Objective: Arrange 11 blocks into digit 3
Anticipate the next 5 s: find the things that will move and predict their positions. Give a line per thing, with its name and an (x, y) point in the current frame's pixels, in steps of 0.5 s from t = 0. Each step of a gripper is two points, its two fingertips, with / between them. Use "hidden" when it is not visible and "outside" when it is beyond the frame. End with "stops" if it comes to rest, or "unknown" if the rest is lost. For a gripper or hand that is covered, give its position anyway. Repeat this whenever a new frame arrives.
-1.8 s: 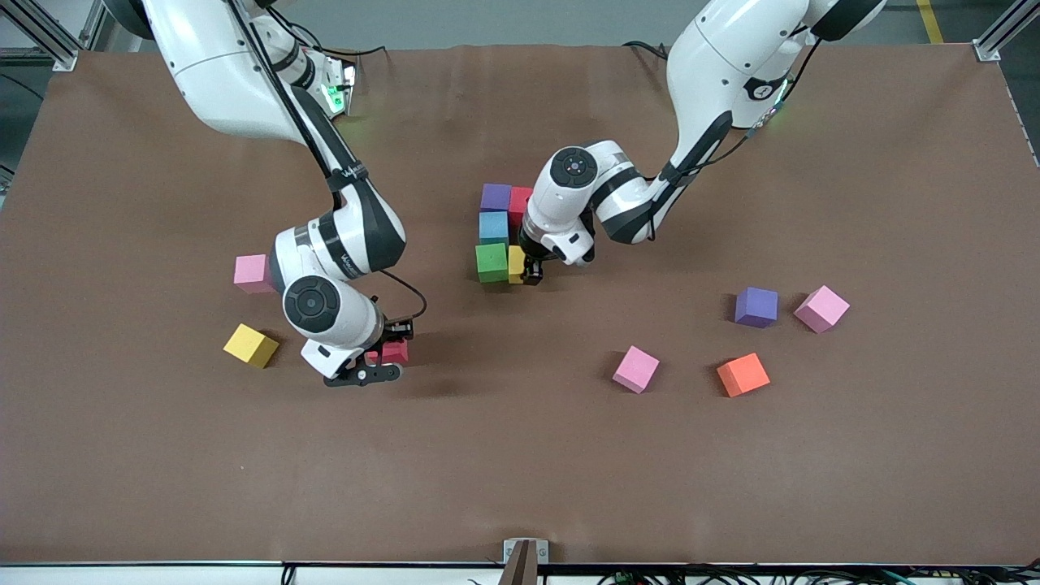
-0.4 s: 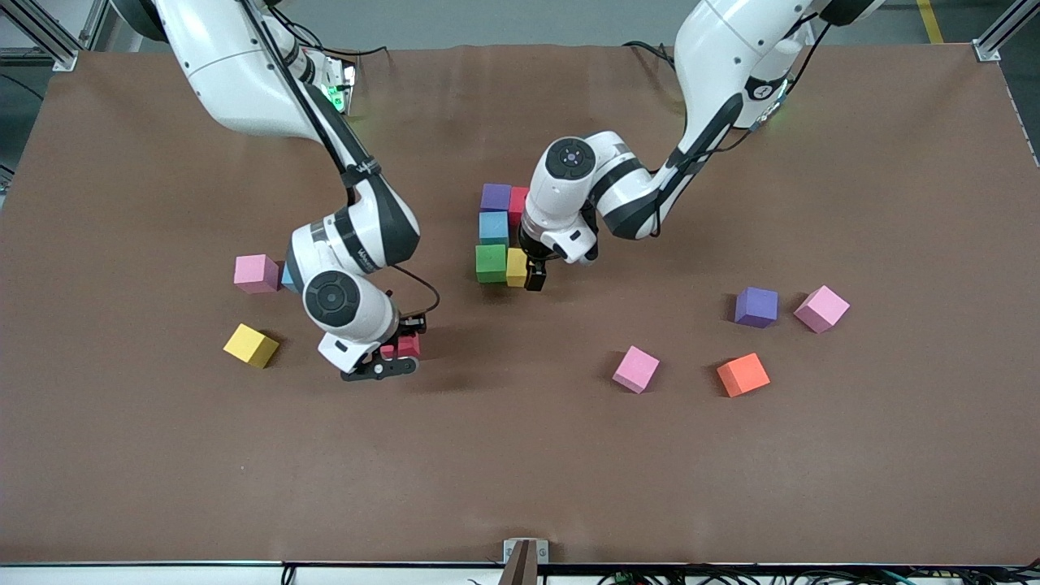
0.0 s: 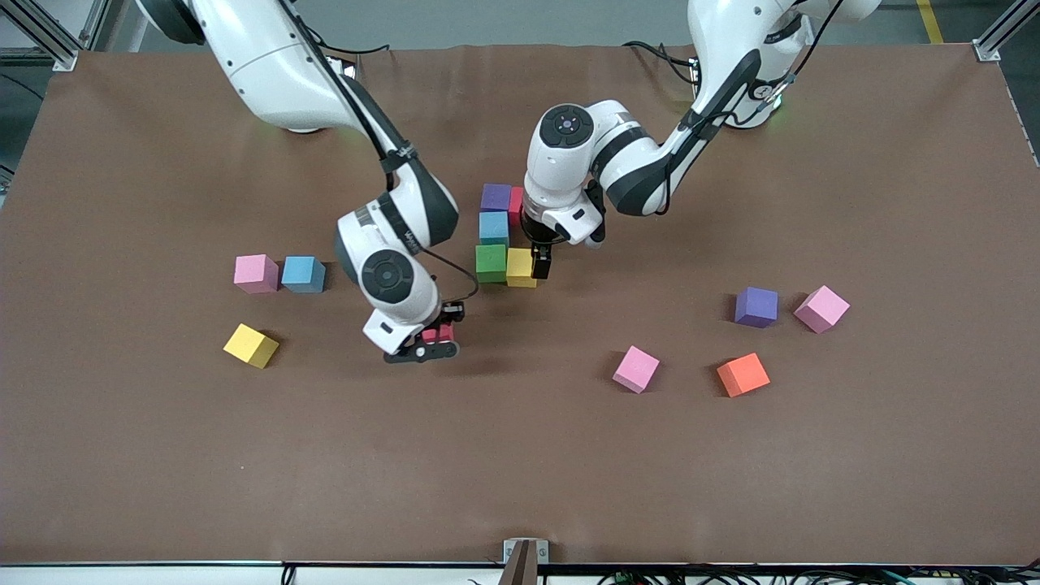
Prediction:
red cube: (437, 328) (470, 313) (486, 302) (488, 299) stops
pink cube: (635, 369) (635, 369) (635, 369) (635, 369) (635, 369) (635, 369) (636, 368) (636, 367) (637, 366) (634, 347) (623, 319)
robot's left gripper: (536, 276)/(536, 236) (568, 299)/(566, 257) (597, 341)/(603, 297) (624, 365)/(645, 325) (641, 401)/(662, 362) (638, 403)/(655, 363) (636, 395)/(653, 355) (634, 392)/(651, 352) (635, 386)/(650, 352) (633, 371)/(638, 347) (633, 331)/(635, 306)
robot's right gripper: (421, 324)/(447, 321) (458, 311)/(483, 310) (473, 301)/(498, 298) (475, 297)/(499, 295) (476, 292)/(500, 290) (477, 290)/(502, 289) (464, 286)/(508, 284) (365, 309)/(414, 302) (249, 332)/(297, 328) (207, 337)/(249, 344) (220, 328)/(254, 347)

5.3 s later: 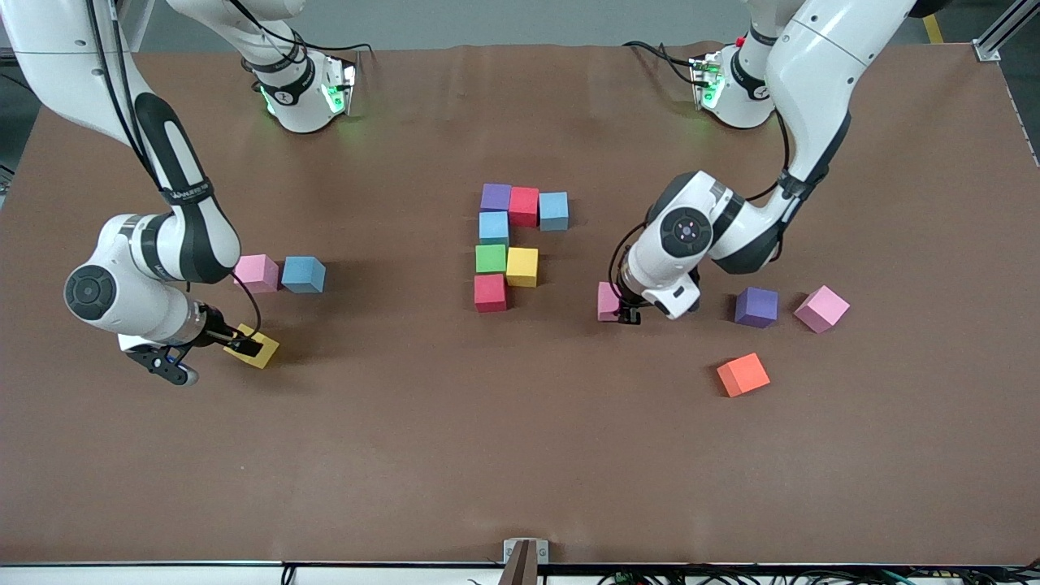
pink cube: (614, 301) (581, 283) (562, 273) (555, 269) stops
yellow cube: (250, 345) (250, 345) (254, 344) (260, 343) (300, 342) (372, 345) (431, 343) (477, 337) (488, 331) stops
robot's left gripper: (619, 314)/(618, 290) (584, 292)/(581, 269) (564, 283)/(562, 260) (558, 280)/(557, 257) (557, 279)/(556, 257) (558, 288)/(557, 249) (582, 289)/(578, 247) (626, 296)/(629, 248) (680, 329)/(697, 280) (747, 350)/(783, 312) (769, 362)/(813, 335)
robot's right gripper: (222, 329)/(256, 348) (227, 333)/(261, 351) (232, 336)/(263, 353) (243, 341)/(265, 352) (283, 338)/(310, 344) (355, 345)/(383, 346) (433, 347)/(460, 343) (466, 344)/(492, 338) (475, 337)/(500, 331) (475, 332)/(500, 328) (476, 326)/(501, 323)

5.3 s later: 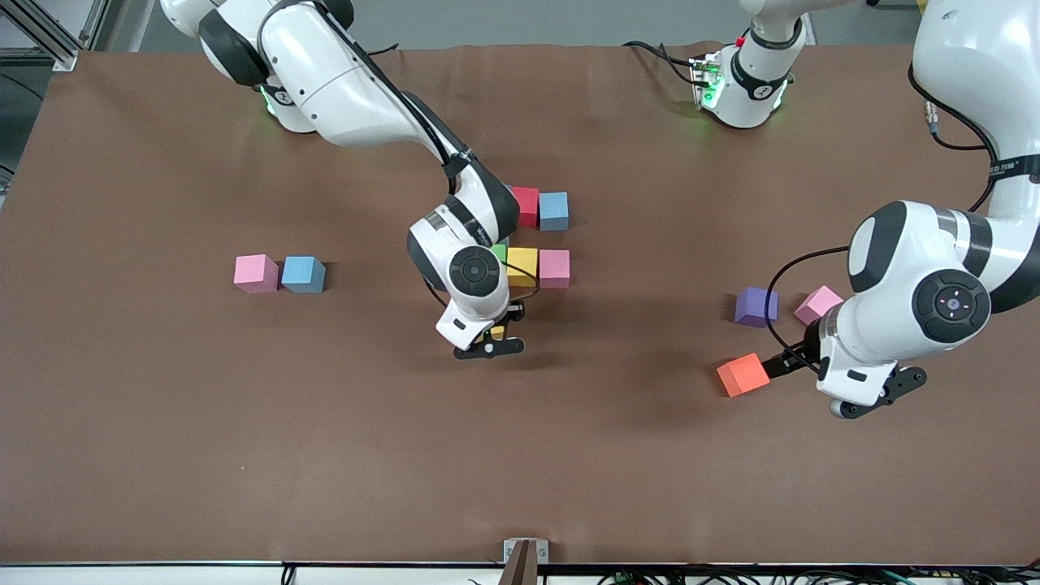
orange cube: (743, 374) (743, 374) (743, 374) (743, 374) (743, 374) (743, 374) (739, 373) (736, 372) (691, 365) (628, 356) (565, 346)
robot's left gripper: (773, 366)/(819, 343) (776, 379)/(823, 361) (771, 386)/(820, 374) (769, 388)/(818, 377) (759, 392)/(806, 382) (743, 397)/(787, 385) (733, 393)/(773, 380) (730, 382)/(753, 371) (680, 378)/(698, 360) (599, 365)/(608, 340) (566, 363)/(565, 336)
robot's right gripper: (477, 324)/(502, 321) (477, 323)/(503, 321) (472, 322)/(514, 318) (440, 277)/(492, 271) (332, 203)/(393, 199) (213, 170)/(276, 167) (127, 185)/(189, 185) (101, 190)/(164, 192) (68, 205)/(133, 209) (68, 214)/(133, 218) (62, 212)/(128, 216)

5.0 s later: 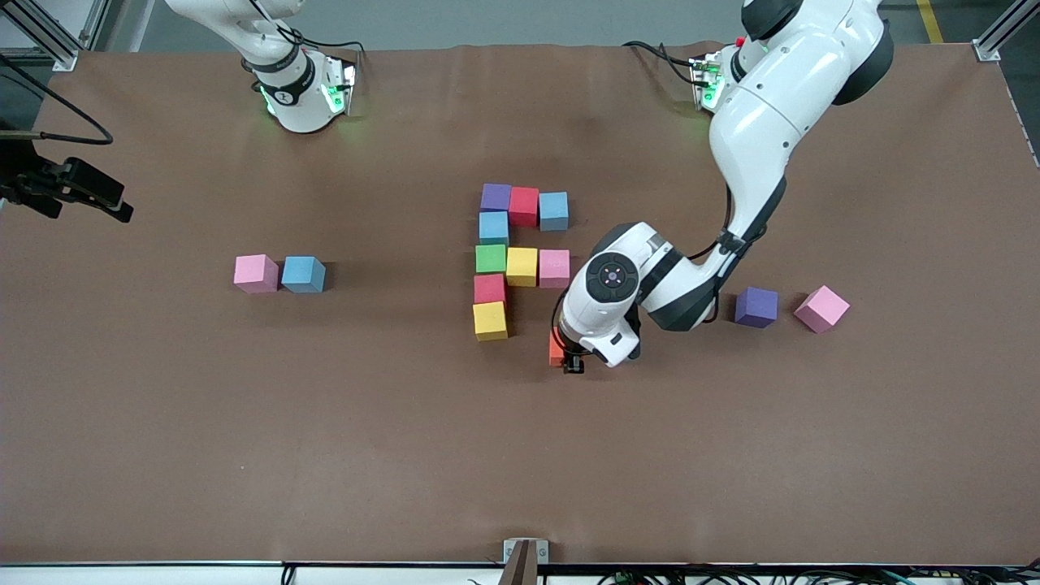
orange cube: (565, 346) (550, 334) (538, 328) (529, 324) stops
robot's left gripper: (566, 363)/(566, 336) (547, 350)/(545, 324) (540, 345)/(536, 319) (530, 339)/(527, 314) (526, 337)/(523, 312) (526, 341)/(523, 308) (524, 349)/(520, 308) (541, 343)/(537, 298) (585, 360)/(588, 311) (645, 376)/(659, 327) (715, 370)/(738, 324)

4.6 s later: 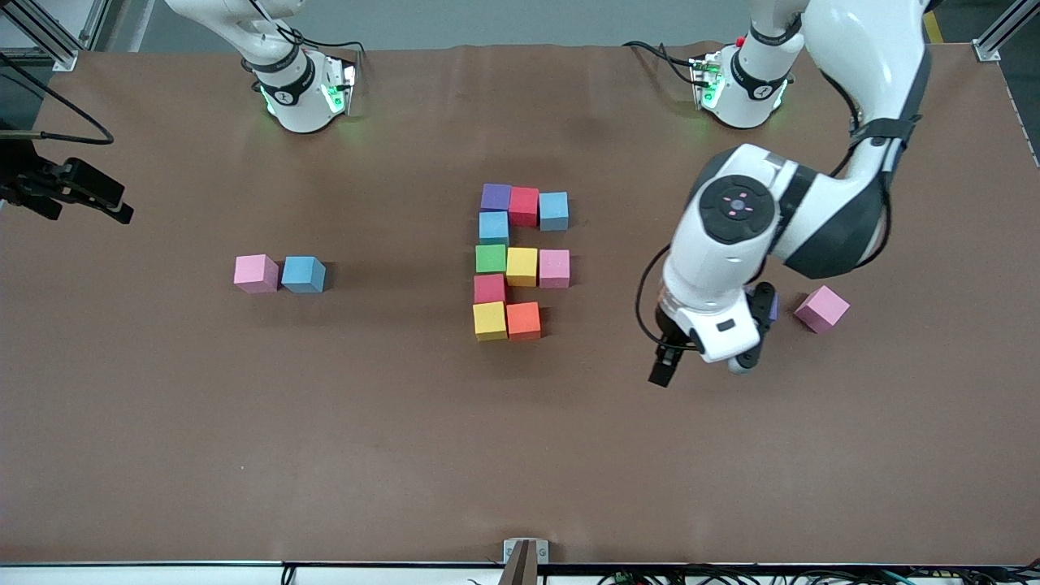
purple cube: (756, 307) (756, 307) (756, 307) (756, 307) (756, 307) (756, 307) (756, 307) (756, 307) (750, 309) (736, 326) (696, 342)
robot's left gripper: (658, 376)/(674, 328) (725, 366)/(750, 321) (776, 340)/(810, 302) (803, 313)/(845, 284) (815, 301)/(859, 278) (785, 305)/(827, 288) (755, 305)/(799, 300) (739, 307)/(781, 307) (735, 307)/(761, 307) (724, 326)/(749, 323) (698, 352)/(722, 342)

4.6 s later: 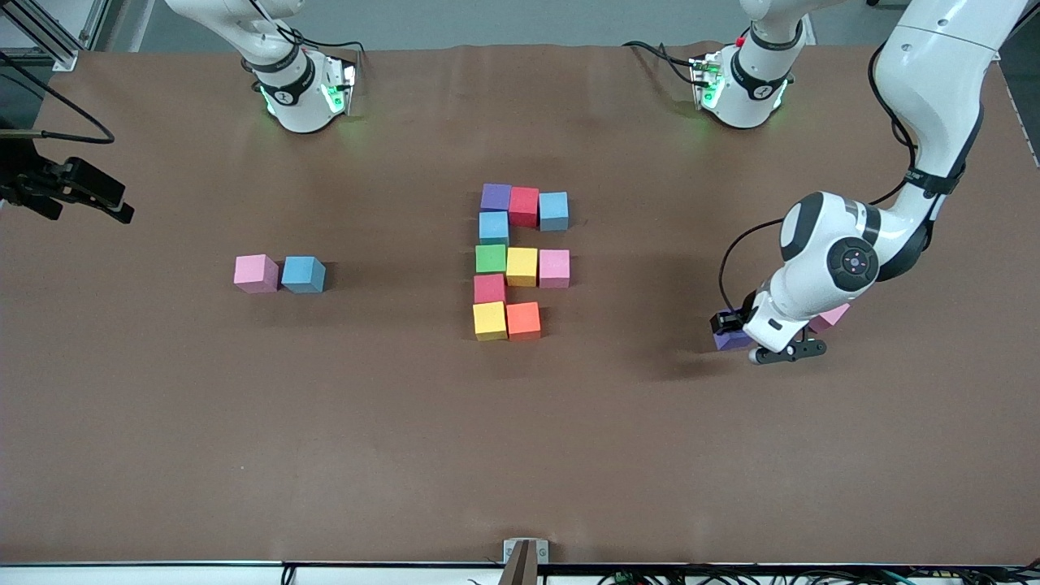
purple cube: (733, 330) (688, 345) (642, 360) (600, 354) (582, 335) (572, 322) (567, 318) (564, 318) stops
robot's left gripper: (719, 332)/(744, 328) (690, 357)/(713, 346) (632, 374)/(648, 353) (589, 370)/(593, 344) (583, 351)/(577, 326) (571, 332)/(565, 308) (567, 334)/(563, 311) (562, 333)/(559, 309) (560, 333)/(558, 310) stops

